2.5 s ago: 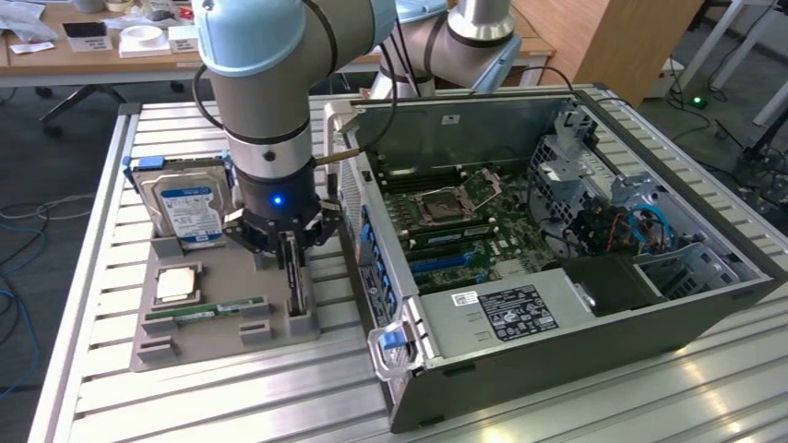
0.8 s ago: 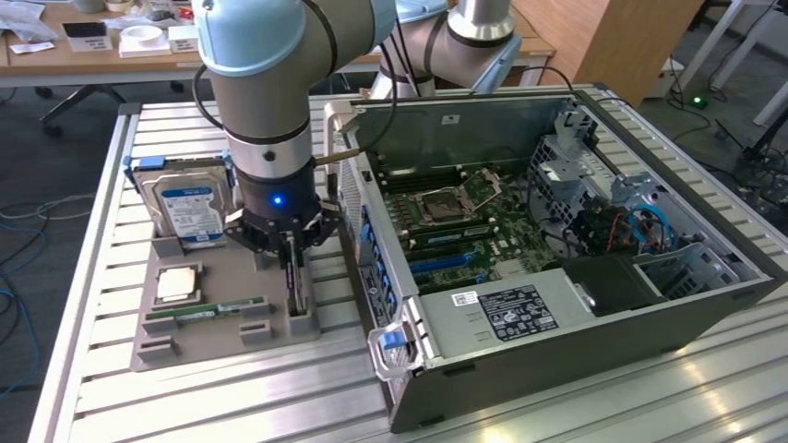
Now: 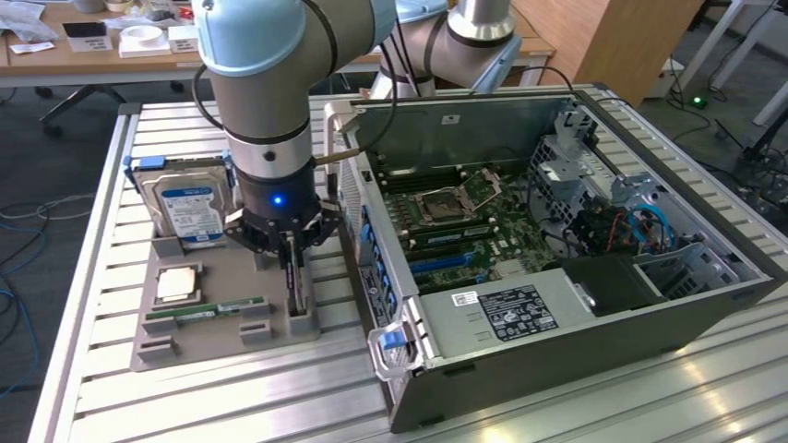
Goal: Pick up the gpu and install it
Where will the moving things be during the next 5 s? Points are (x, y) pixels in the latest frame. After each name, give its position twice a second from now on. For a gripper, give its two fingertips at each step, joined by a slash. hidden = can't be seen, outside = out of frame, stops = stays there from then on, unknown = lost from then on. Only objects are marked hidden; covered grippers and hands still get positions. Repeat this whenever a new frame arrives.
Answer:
graphics card: (293, 269) (293, 269) (293, 268) (293, 267) (292, 263) (291, 257) (290, 250) (289, 242) (288, 233) (287, 224) (286, 214)
gripper: (297, 262)/(284, 264) (297, 262)/(284, 264) (297, 262)/(284, 264) (297, 261)/(284, 262) (297, 256)/(283, 258) (296, 250)/(283, 251) (295, 242)/(281, 243) (295, 234)/(280, 235) (294, 224)/(279, 226) (293, 214)/(278, 216) (292, 204)/(276, 205)

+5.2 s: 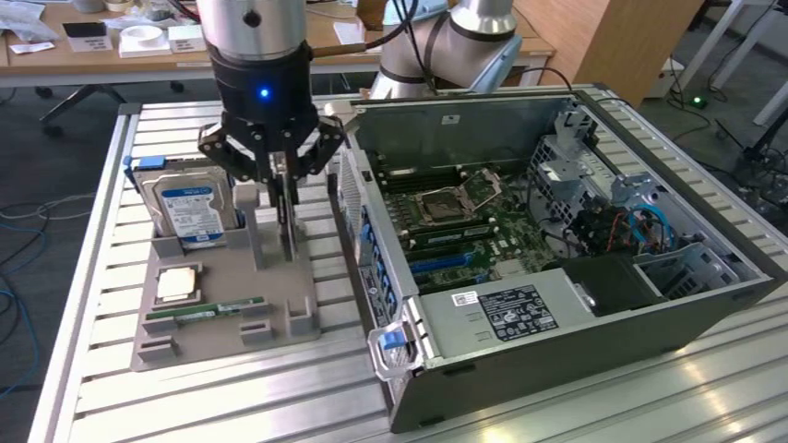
graphics card: (286, 210) (285, 203) (284, 195) (283, 186) (281, 176) (280, 166) (279, 157) (279, 149) (278, 144) stops
gripper: (291, 200)/(276, 202) (291, 193)/(275, 195) (290, 186)/(274, 188) (289, 178)/(273, 179) (288, 168)/(272, 169) (287, 158)/(270, 160) (287, 150)/(269, 151) (286, 141)/(268, 142) (285, 133)/(267, 134) stops

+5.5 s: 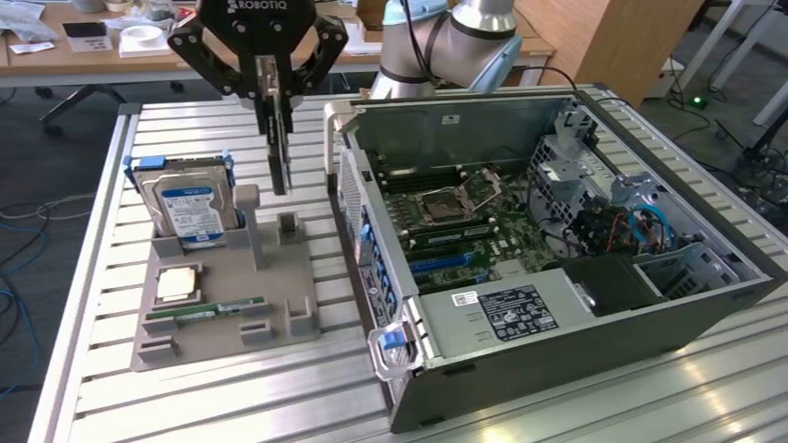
graphics card: (277, 137) (276, 131) (276, 130) (276, 130) (276, 128) (276, 123) (276, 123) (286, 122) (310, 121) (326, 119) (342, 117)
gripper: (284, 128)/(266, 129) (284, 122)/(266, 123) (284, 122)/(266, 123) (284, 122)/(266, 123) (284, 122)/(265, 123) (283, 115)/(265, 116) (283, 115)/(265, 116) (286, 115)/(267, 116) (315, 113)/(297, 114) (330, 112)/(312, 113) (345, 111)/(328, 112)

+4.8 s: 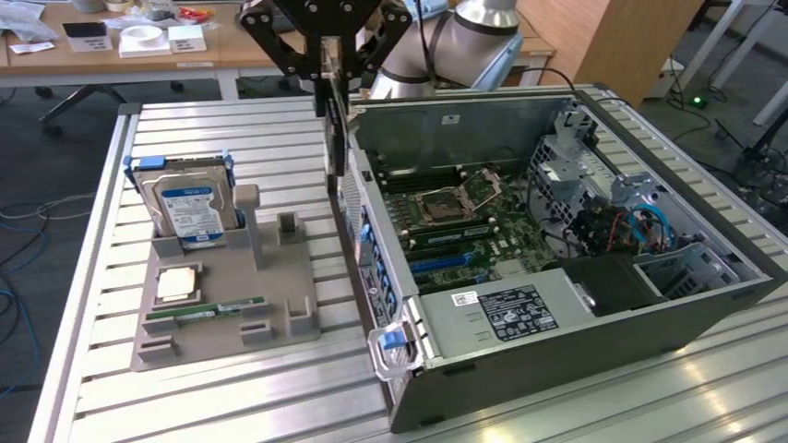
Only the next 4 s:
graphics card: (335, 118) (353, 117) (371, 116) (388, 115) (405, 114) (422, 113) (439, 113) (457, 112) (474, 111)
gripper: (339, 111)/(322, 112) (355, 110)/(338, 111) (371, 109)/(354, 110) (387, 108)/(370, 109) (403, 107)/(387, 107) (420, 105)/(404, 106) (437, 104)/(421, 105) (453, 103)/(438, 104) (470, 102)/(455, 103)

